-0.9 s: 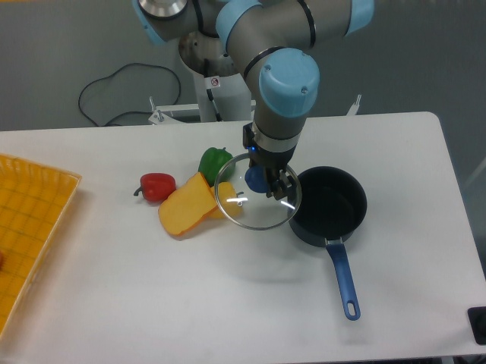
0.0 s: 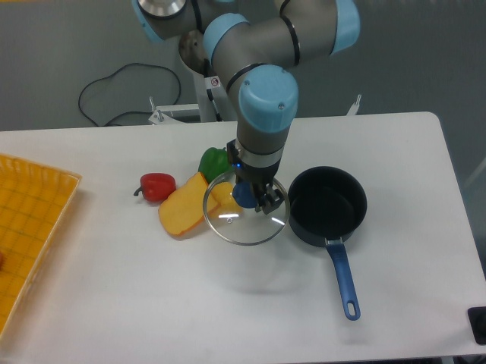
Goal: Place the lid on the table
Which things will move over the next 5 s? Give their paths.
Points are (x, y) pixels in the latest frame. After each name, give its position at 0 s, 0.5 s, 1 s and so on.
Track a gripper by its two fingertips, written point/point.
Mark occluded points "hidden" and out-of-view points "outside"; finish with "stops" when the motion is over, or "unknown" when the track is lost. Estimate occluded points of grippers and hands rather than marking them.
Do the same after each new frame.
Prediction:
glass lid with blue knob: (246, 207) (229, 230) (213, 245) (201, 259) (196, 267) (192, 270) stops
gripper: (255, 205)/(244, 189) (238, 228)/(225, 213) (219, 240)/(205, 227) (209, 256)/(193, 246) (203, 264)/(185, 256) (200, 266)/(183, 258) stops

